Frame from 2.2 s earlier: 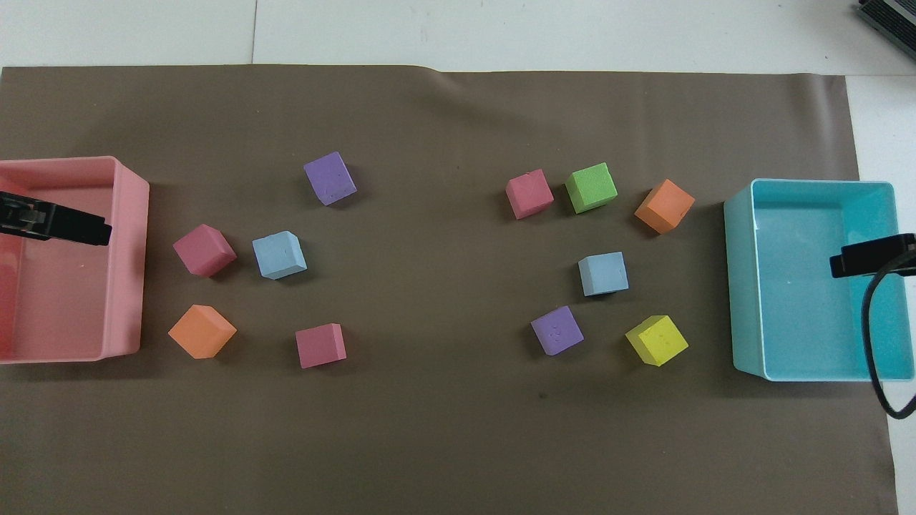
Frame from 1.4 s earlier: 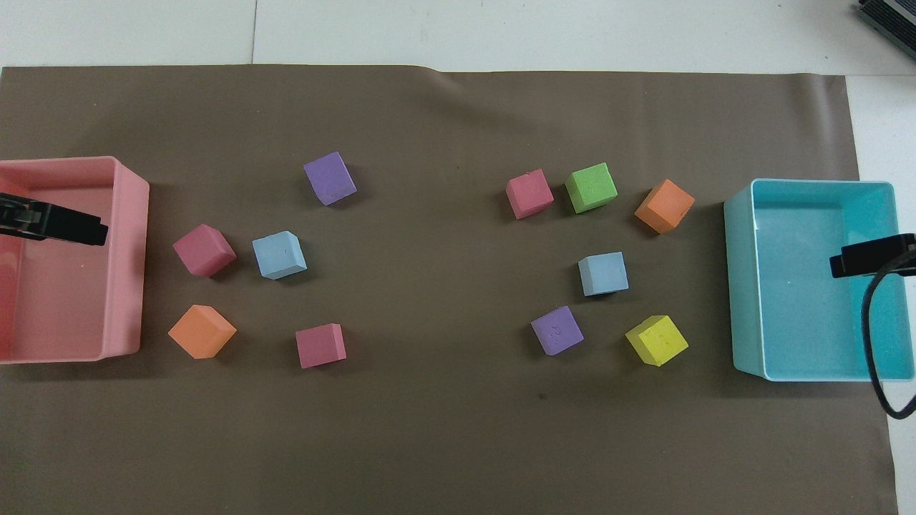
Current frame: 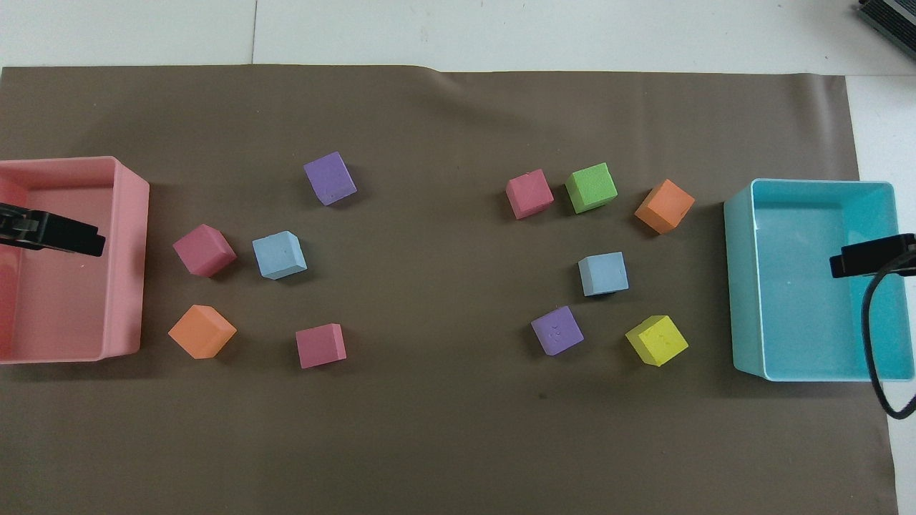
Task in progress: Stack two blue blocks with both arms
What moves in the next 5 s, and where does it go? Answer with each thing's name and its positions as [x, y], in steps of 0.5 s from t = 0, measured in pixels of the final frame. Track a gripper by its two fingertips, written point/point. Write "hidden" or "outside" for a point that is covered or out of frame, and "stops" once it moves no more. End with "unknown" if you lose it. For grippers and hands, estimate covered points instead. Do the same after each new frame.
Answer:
robot's right gripper: outside/[840, 265] outside/[840, 265] outside/[840, 265] outside/[840, 265] outside/[840, 265] outside/[840, 265] outside/[840, 265] outside/[840, 265] outside/[840, 265] [913, 259]/[829, 266] [802, 235]/[732, 246]

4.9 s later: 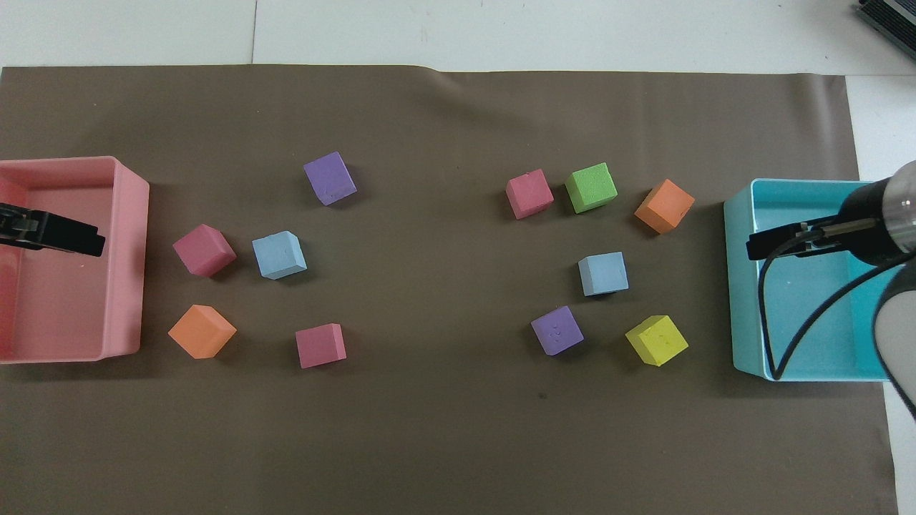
light blue block: [603, 273] [603, 273] [603, 273] [603, 273] [603, 273] [604, 273] [606, 258] [607, 233] [527, 235] hidden hidden
robot's right gripper: [829, 239]/[755, 249] [706, 229]/[648, 238] [646, 248]/[594, 254] [629, 263]/[580, 268] [628, 273]/[581, 279] [617, 277]/[588, 281] [620, 262]/[591, 266] [626, 240]/[594, 245] [537, 243]/[505, 245] [466, 252]/[435, 252] [463, 265]/[434, 266]

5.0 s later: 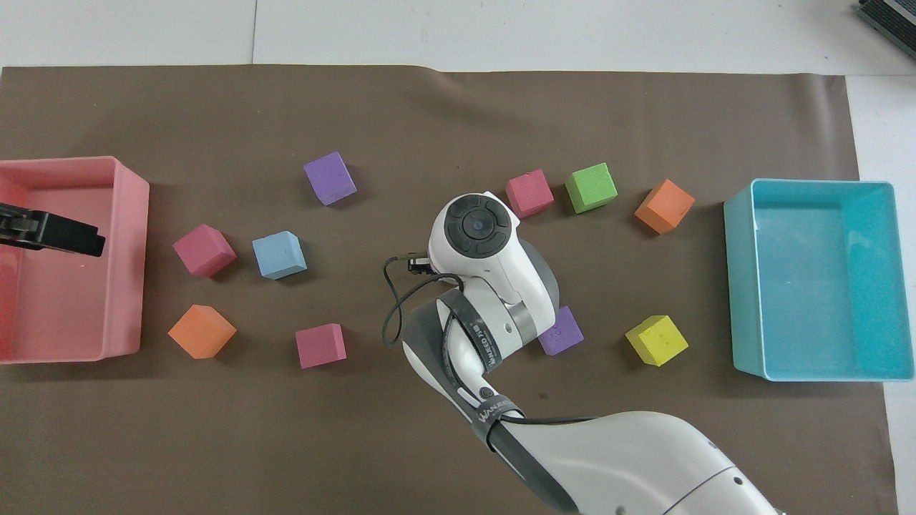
robot's left gripper: [93, 244]/[10, 233] [93, 245]/[10, 233] [91, 247]/[8, 235] [104, 235]/[24, 224] [148, 218]/[75, 210] [185, 205]/[117, 200] [230, 209]/[169, 206] [273, 215]/[218, 219] [295, 233]/[245, 239] [296, 243]/[246, 249] [294, 249]/[252, 256]
robot's right gripper: [464, 266]/[435, 267] [469, 273]/[440, 274] [471, 277]/[442, 276] [469, 282]/[441, 282] [474, 284]/[442, 285] [483, 278]/[434, 279] [514, 244]/[460, 241] [551, 230]/[496, 226] [576, 235]/[535, 239] [543, 251]/[535, 251] [517, 255]/[516, 255]

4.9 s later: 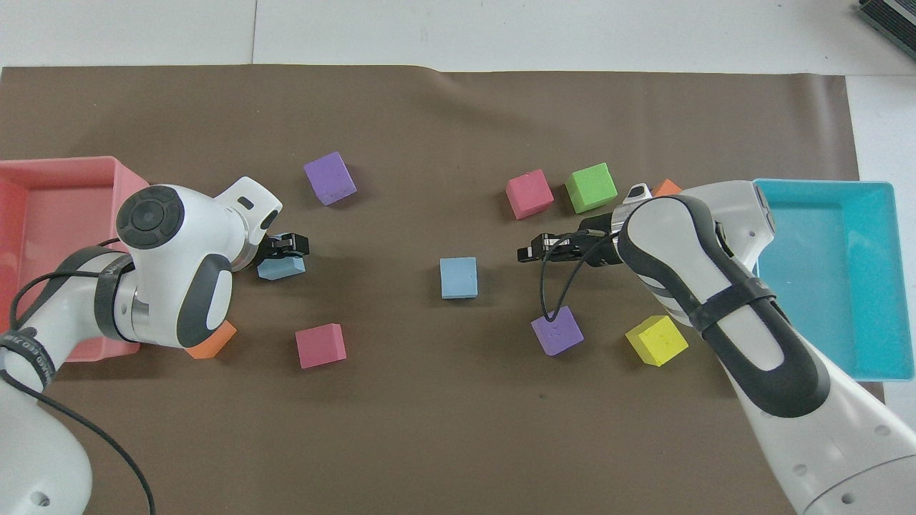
light blue block: [279, 255] [275, 257] [287, 253] [348, 263] [386, 260] [417, 252] [442, 257] hidden hidden hidden hidden
robot's left gripper: [296, 248]/[247, 255] [290, 250]/[259, 257] [302, 245]/[271, 251] [363, 259]/[330, 261] [403, 255]/[367, 256] [435, 246]/[399, 247] [455, 257]/[419, 257] [475, 259]/[440, 261] [478, 273]/[443, 277] stops
robot's right gripper: [520, 255]/[520, 255] [506, 257]/[506, 256] stops

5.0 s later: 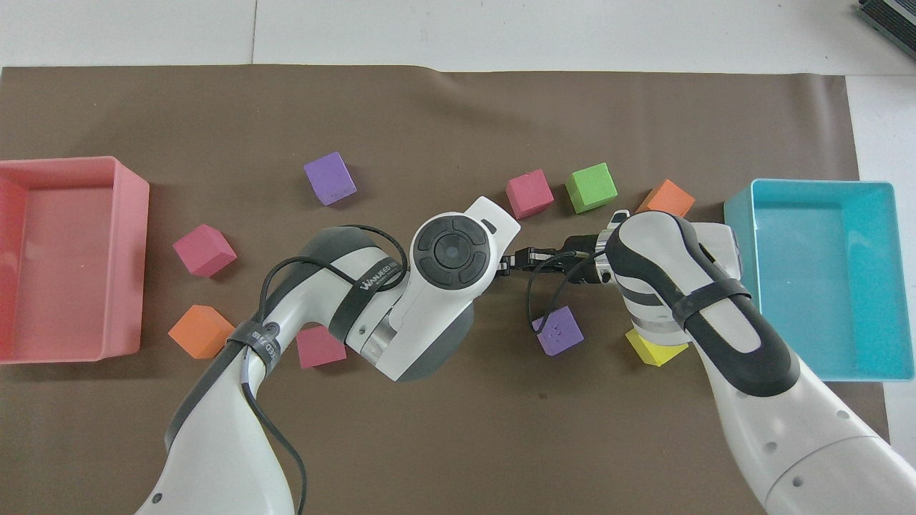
robot's left gripper: [477, 270]/[443, 274] [477, 266]/[443, 270] [479, 265]/[440, 269] [481, 264]/[439, 269] [482, 264]/[436, 269] [479, 251]/[424, 257] [384, 233]/[322, 235] [242, 244]/[170, 233] [105, 234]/[23, 221] [92, 247]/[8, 235] [89, 256]/[4, 244]
robot's right gripper: [501, 262]/[501, 262] [501, 262]/[501, 262] [501, 262]/[501, 262] [501, 262]/[501, 262] [502, 261]/[502, 261] [508, 256]/[508, 256] [531, 247]/[531, 247] [587, 230]/[567, 233] [674, 221]/[629, 227] [741, 214]/[687, 216] [812, 225]/[746, 219]

